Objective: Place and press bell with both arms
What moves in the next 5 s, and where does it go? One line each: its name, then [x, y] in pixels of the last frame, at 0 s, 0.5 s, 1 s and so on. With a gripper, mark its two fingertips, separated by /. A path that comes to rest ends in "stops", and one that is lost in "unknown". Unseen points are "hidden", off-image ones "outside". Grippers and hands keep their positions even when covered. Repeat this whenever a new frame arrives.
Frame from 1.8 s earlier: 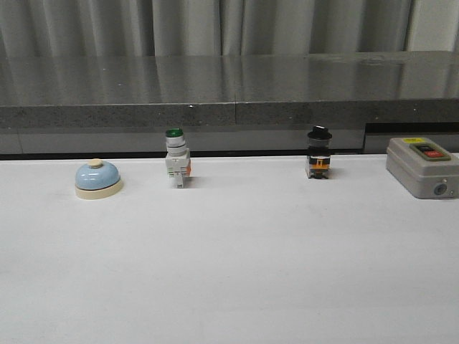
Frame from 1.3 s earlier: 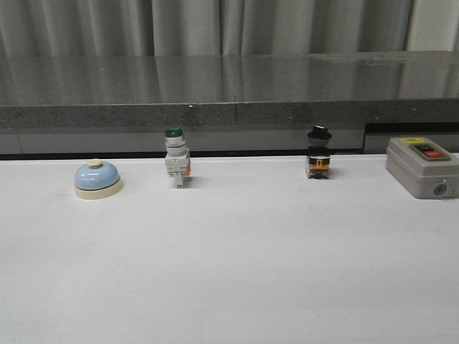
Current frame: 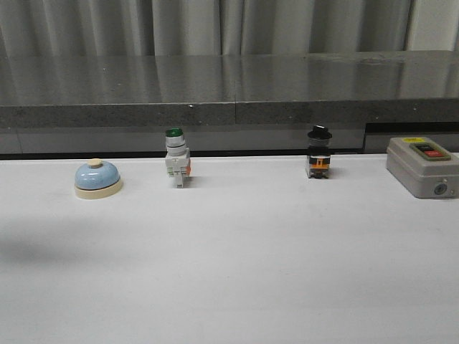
blue bell with cream base: [98, 180] [98, 180] [98, 180] [97, 180] [100, 172] [112, 151] [141, 142] [202, 190] [211, 216] stops
robot's left gripper: outside [59, 122]/[101, 122] [77, 162]/[116, 164] [82, 178]/[120, 182] [86, 184]/[117, 188] [84, 157]/[113, 160] [141, 142]/[171, 147] [205, 201]/[236, 214] [203, 216]/[241, 232] [203, 146]/[215, 148] [115, 99]/[115, 99]

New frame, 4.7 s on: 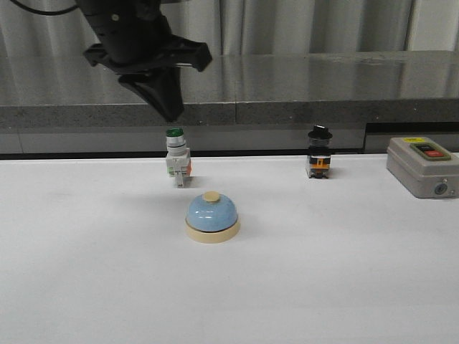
robot's left gripper: [178, 116]/[179, 116] [68, 99]/[68, 99] outside outside outside stops

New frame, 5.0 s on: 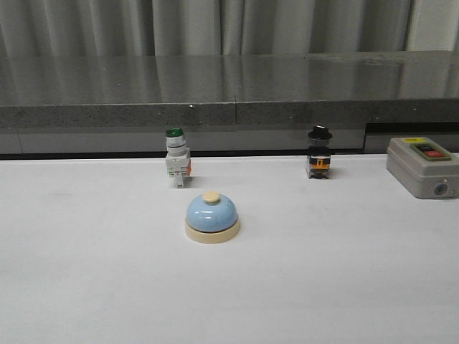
robot's right gripper: outside [379, 44]/[379, 44] [259, 112]/[259, 112] [213, 172]/[213, 172] [212, 203]/[212, 203] [253, 136]/[253, 136] [391, 117]/[391, 117] outside outside stops

